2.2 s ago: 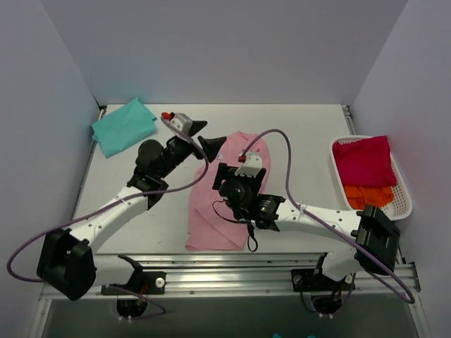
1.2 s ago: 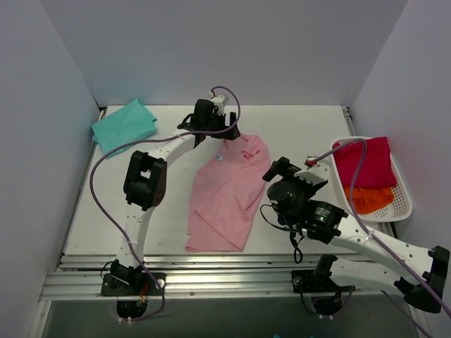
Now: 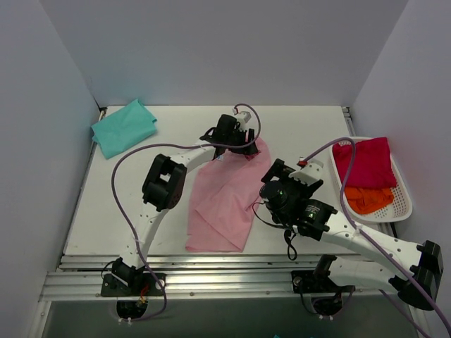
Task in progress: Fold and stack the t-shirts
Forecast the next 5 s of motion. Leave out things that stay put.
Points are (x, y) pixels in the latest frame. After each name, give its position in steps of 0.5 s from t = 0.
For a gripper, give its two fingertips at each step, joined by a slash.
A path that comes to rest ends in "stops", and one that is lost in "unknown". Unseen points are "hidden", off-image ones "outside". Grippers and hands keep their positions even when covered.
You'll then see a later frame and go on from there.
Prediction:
pink t-shirt: (225, 194) (225, 193) (221, 186) (215, 179) (214, 177) stops
robot's left gripper: (246, 147)/(258, 150) (250, 140)/(250, 140) (197, 109)/(197, 109) (185, 118)/(185, 118) (183, 118)/(183, 118) (182, 117)/(182, 117) (181, 117)/(181, 117) (181, 117)/(181, 117) (181, 117)/(181, 117) (182, 120)/(182, 120) (169, 105)/(169, 105)
robot's right gripper: (275, 165)/(298, 177) (275, 166)/(298, 178) (258, 167)/(281, 175) (207, 192)/(230, 191) (195, 207)/(216, 205) (186, 206)/(207, 203) (192, 203)/(207, 202) (199, 199)/(206, 199) (202, 199)/(202, 199) (218, 185)/(218, 185) (264, 164)/(264, 164)

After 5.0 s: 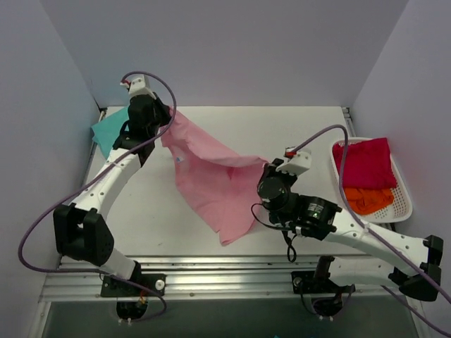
pink t-shirt: (216, 175) (220, 182) (222, 190) (230, 196) (233, 188) (231, 179) stops
robot's left gripper: (168, 106)/(168, 106) (136, 119)/(136, 119) (109, 121)/(109, 121) (170, 120)/(170, 120) (184, 121)/(184, 121) (169, 113)/(185, 107) (155, 102)/(174, 94) (185, 164)/(207, 160) (175, 214)/(199, 210) (167, 236)/(190, 228) (172, 244)/(191, 235)
robot's right gripper: (266, 164)/(266, 164) (306, 146)/(306, 146) (320, 132)/(320, 132) (297, 128)/(297, 128) (287, 133)/(287, 133) (282, 113)/(300, 122) (290, 113)/(309, 124) (248, 163)/(272, 169) (251, 204)/(276, 211) (261, 196)/(286, 204) (265, 193)/(290, 202)

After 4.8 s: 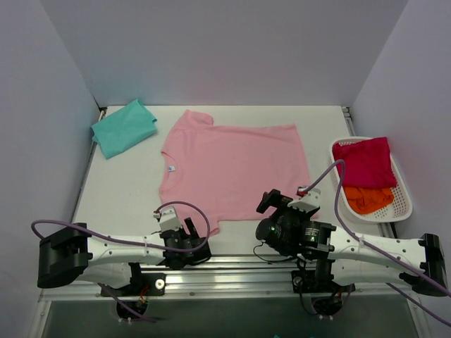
robot's left gripper: (171, 245)/(193, 235) (179, 239)/(186, 236) (182, 230)/(182, 230) (179, 210)/(179, 210) (182, 203)/(182, 203) (181, 204)/(181, 204) (180, 204)/(180, 204) (179, 206)/(179, 206) (177, 207)/(177, 207) (176, 208)/(176, 208) (173, 206)/(173, 206)
robot's right gripper: (265, 193)/(290, 203) (267, 191)/(292, 201) (279, 186)/(300, 199) (291, 198)/(308, 215) (295, 202)/(310, 219) (288, 202)/(301, 218) (296, 211)/(298, 213) (295, 212)/(304, 222) (303, 215)/(307, 220) (305, 215)/(305, 215) (305, 208)/(305, 208)

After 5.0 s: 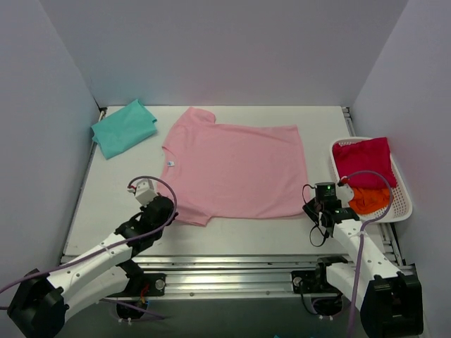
pink t-shirt: (233, 169) (231, 167) (230, 164) (230, 159) (230, 157) (229, 154) (227, 152) stops
robot's left gripper: (172, 206)/(172, 206) (169, 201)/(169, 201) (169, 193)/(169, 193) (166, 183)/(166, 183) (169, 168)/(169, 168) (172, 154)/(172, 154) (174, 150)/(181, 137) (165, 113)/(171, 95) (150, 130)/(163, 116) (144, 138)/(159, 126) (142, 140)/(157, 127)
robot's right gripper: (305, 208)/(305, 208) (304, 204)/(304, 204) (304, 196)/(304, 196) (304, 180)/(304, 180) (300, 170)/(300, 170) (296, 164)/(296, 164) (288, 152)/(299, 167) (290, 149)/(301, 163) (202, 140)/(211, 144) (190, 165)/(191, 165) (186, 159)/(188, 159)

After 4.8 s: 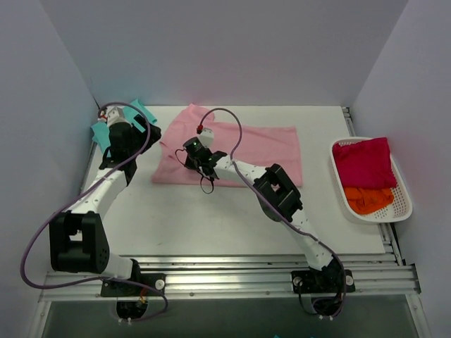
pink t-shirt: (227, 151) (229, 148) (230, 147) (230, 147) (230, 147) (230, 147) (230, 147) (231, 146) (231, 154) (232, 172) (233, 188)
robot's left gripper: (144, 140)/(159, 128) (141, 143)/(157, 130) (141, 143)/(157, 130) (151, 151)/(166, 139) (161, 174)/(173, 160) (166, 170)/(171, 164) (167, 169)/(172, 163) (169, 167)/(169, 167) (167, 177)/(167, 177) (166, 192)/(166, 192) (155, 218)/(170, 203)
robot's right gripper: (187, 161)/(188, 161) (194, 149)/(195, 149) (223, 110)/(230, 114) (231, 113)/(242, 118) (261, 153)/(272, 161) (284, 184)/(295, 195) (288, 179)/(297, 190) (295, 179)/(295, 179) (299, 185)/(299, 185) (306, 198)/(306, 198) (305, 197)/(315, 215)

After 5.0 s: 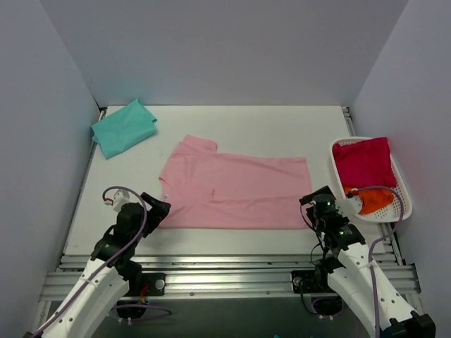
robot's left gripper: (155, 220)/(170, 204) (152, 194)/(169, 180) (154, 123)/(167, 113) (176, 130)/(189, 122) (186, 132)/(199, 125) (185, 134)/(199, 129) (189, 136)/(198, 133) (193, 137)/(193, 137) stops
robot's right gripper: (304, 198)/(315, 216) (299, 172)/(312, 189) (290, 154)/(303, 169) (293, 149)/(306, 164) (293, 150)/(306, 164) (292, 151)/(304, 166) (292, 151)/(304, 165) (292, 154)/(305, 168) (293, 149)/(305, 162) (293, 143)/(305, 156) (296, 142)/(308, 156)

